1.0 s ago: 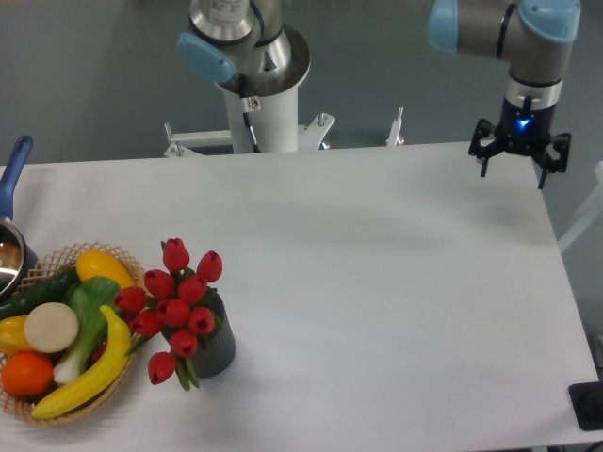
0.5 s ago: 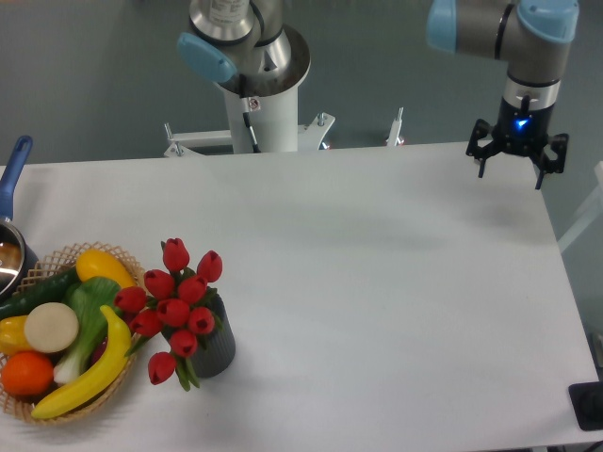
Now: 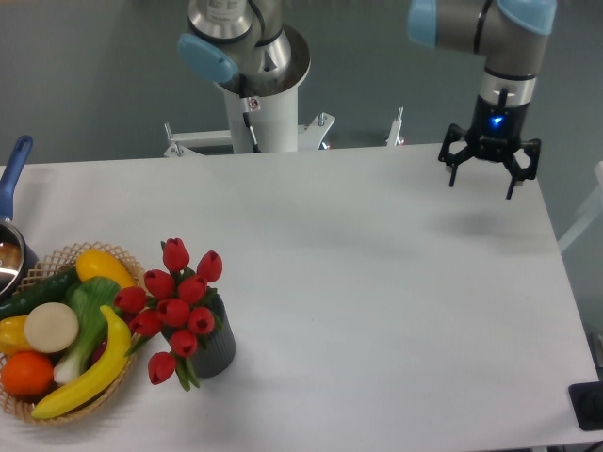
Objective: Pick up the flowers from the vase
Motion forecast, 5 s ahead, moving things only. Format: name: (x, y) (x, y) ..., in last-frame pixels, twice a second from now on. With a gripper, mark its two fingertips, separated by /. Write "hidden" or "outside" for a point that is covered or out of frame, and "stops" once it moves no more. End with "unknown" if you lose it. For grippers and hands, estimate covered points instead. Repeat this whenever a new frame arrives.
red tulip bouquet: (175, 309) (175, 309) (175, 309) (175, 309) (175, 309) (175, 309) (175, 309) (171, 309) (166, 290) (172, 265) (187, 240)
gripper: (505, 196)/(453, 185) (478, 210)/(423, 196) (393, 251)/(340, 225) (304, 276)/(257, 236) (248, 302)/(209, 255) (229, 323)/(193, 273) (205, 332)/(178, 289) (189, 311)/(189, 311) (182, 288)/(182, 288) (180, 274)/(180, 274) (199, 248)/(199, 248)

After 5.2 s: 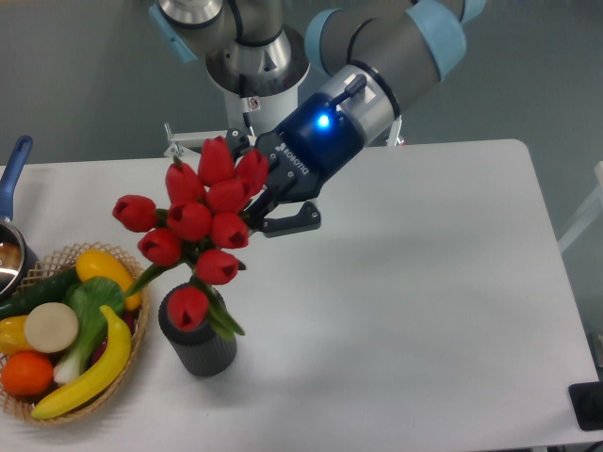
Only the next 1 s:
red tulip bouquet: (194, 229) (315, 246) (434, 292)
gripper: (208, 237)/(208, 237) (314, 249)/(314, 249) (436, 277)/(436, 277)

